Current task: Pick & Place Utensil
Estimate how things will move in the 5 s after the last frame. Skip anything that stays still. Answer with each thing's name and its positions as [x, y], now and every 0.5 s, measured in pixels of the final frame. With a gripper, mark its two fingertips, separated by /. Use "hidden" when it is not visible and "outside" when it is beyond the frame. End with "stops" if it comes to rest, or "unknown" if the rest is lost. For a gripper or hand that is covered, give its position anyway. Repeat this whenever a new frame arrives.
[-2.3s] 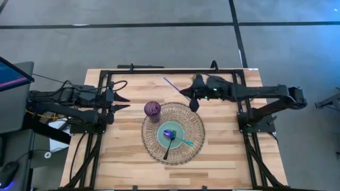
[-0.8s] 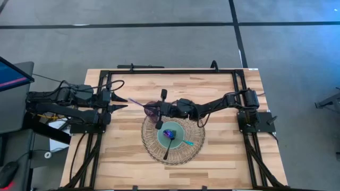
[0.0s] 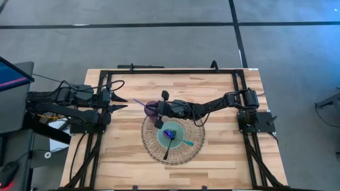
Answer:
thin purple straw: [146, 106] [152, 112] [152, 113] stops
robot's left gripper: [128, 102]/[127, 105] [128, 102]/[127, 105] [124, 102]/[124, 106] [122, 104]/[122, 107] [130, 109]/[130, 112] [133, 111]/[133, 115] [134, 112]/[134, 116] stops
robot's right gripper: [146, 107]/[146, 106] [148, 108]/[149, 104] [177, 105]/[178, 99] [200, 104]/[200, 100] [210, 104]/[210, 100] [216, 105]/[216, 101] [217, 107]/[218, 102] [214, 110]/[214, 106] stops

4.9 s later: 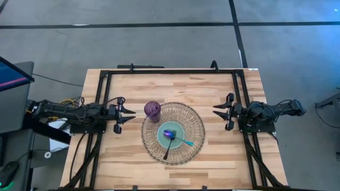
robot's left gripper: [136, 113]/[136, 117] [138, 115]/[137, 119] [139, 117]/[139, 120] [139, 117]/[139, 120] [139, 112]/[139, 115] [138, 110]/[138, 113] [134, 107]/[135, 110] stops

